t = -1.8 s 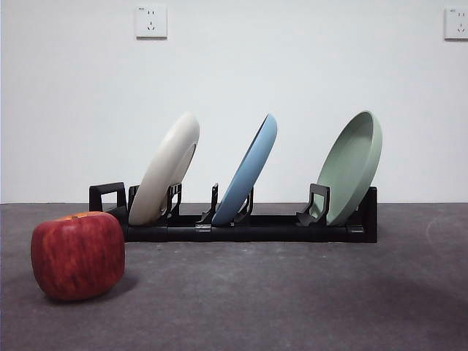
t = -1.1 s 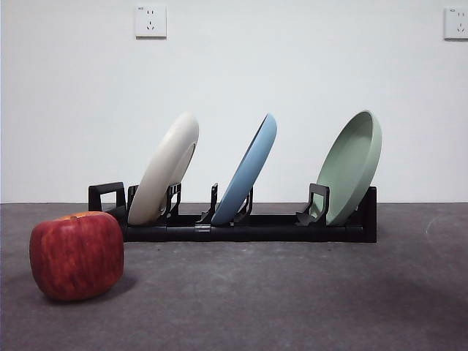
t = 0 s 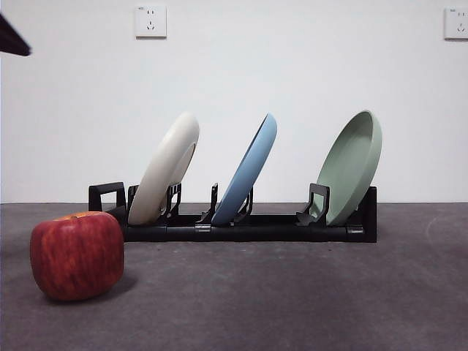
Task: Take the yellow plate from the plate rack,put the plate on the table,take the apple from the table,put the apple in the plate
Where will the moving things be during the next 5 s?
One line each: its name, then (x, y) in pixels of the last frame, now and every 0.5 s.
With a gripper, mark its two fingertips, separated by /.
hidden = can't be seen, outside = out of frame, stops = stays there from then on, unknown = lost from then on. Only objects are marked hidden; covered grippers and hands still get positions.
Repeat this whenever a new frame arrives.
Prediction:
pale cream plate: (165, 169) (165, 169) (165, 169) (165, 169) (154, 78) (168, 10) (256, 113) (276, 258) (279, 279) stops
left gripper: (29, 54)/(31, 50) (98, 53)/(118, 33) (165, 122)/(187, 109) (184, 121)/(188, 118) outside outside outside (340, 245)/(349, 251) (317, 230)/(343, 241) outside outside
right gripper: outside (415, 59)/(461, 99) (413, 59)/(464, 102) (417, 63)/(467, 105) (413, 29)/(460, 55) (409, 0)/(453, 14) outside outside outside outside outside

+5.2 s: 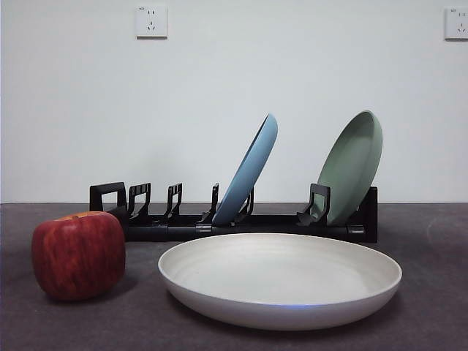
red apple: (78, 256) (78, 256) (81, 254) (96, 245) (256, 18) (339, 26) (296, 201) (275, 249) (271, 250) (269, 250) (266, 251)
right gripper: outside (36, 73)/(129, 106) (16, 240)/(113, 224) (35, 266)/(130, 241) (203, 21)/(285, 31) (285, 36)/(370, 34) (248, 219)/(327, 199) (228, 270)/(308, 243) (223, 265)/(303, 239) (224, 208)/(294, 199) (250, 84)/(308, 113)

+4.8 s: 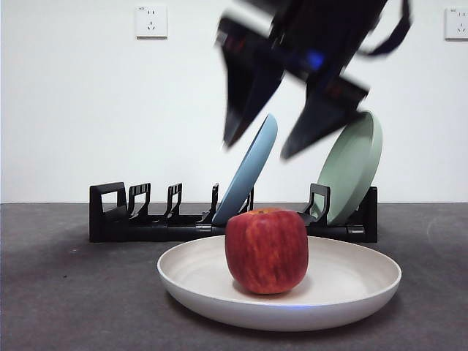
left gripper: outside (76, 11)/(81, 7) (82, 5)/(87, 2) (30, 60)/(34, 54) (31, 59)/(34, 53) (31, 58)/(35, 51) outside outside outside outside outside
right gripper: (227, 146)/(284, 157) (278, 9)/(337, 59) outside outside outside outside outside outside outside outside outside

